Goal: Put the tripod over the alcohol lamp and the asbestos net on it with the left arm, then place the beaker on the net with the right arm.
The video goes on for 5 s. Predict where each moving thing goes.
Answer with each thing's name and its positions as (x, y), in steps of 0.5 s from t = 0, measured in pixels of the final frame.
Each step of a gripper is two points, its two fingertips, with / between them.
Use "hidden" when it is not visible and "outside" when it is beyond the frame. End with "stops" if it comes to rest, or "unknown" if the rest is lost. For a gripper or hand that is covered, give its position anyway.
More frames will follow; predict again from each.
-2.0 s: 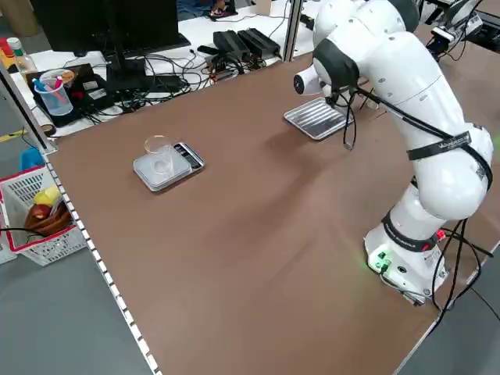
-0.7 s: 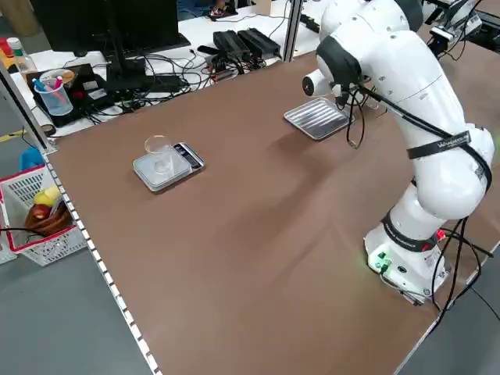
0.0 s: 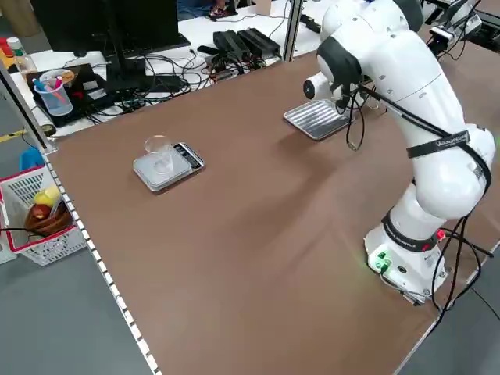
small glass beaker: hidden hidden hidden hidden hidden hidden hidden (389, 46) (390, 53) (391, 59) (390, 69)
left gripper: (374, 82)/(377, 79) (369, 85)/(381, 76) (362, 85)/(377, 75) (355, 84)/(373, 74) (322, 85)/(343, 75) (295, 81)/(317, 71) (276, 73)/(297, 63) (261, 56)/(284, 45) (257, 36)/(280, 26) outside outside
right gripper: (405, 69)/(417, 77) (403, 66)/(416, 74) (402, 64)/(414, 72) (400, 61)/(413, 69) (396, 54)/(409, 62) (392, 47)/(404, 55) (388, 41)/(400, 48) (385, 40)/(397, 48) (385, 47)/(397, 55) (386, 53)/(398, 61) (383, 63)/(395, 71)

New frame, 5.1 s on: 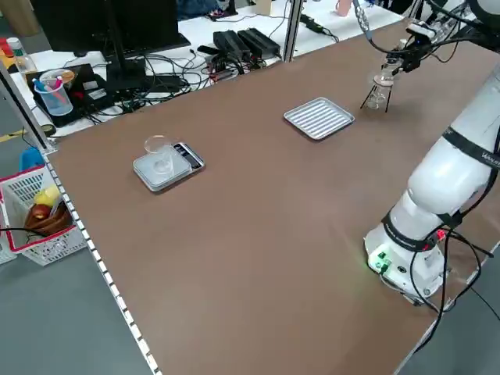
right gripper: (383, 66)/(395, 73) (382, 69)/(394, 77) (381, 69)/(393, 76) (381, 69)/(393, 76) (380, 69)/(392, 77) (379, 69)/(393, 77) (379, 68)/(395, 77) (379, 67)/(396, 77) (385, 58)/(402, 67) (392, 47)/(410, 56) outside

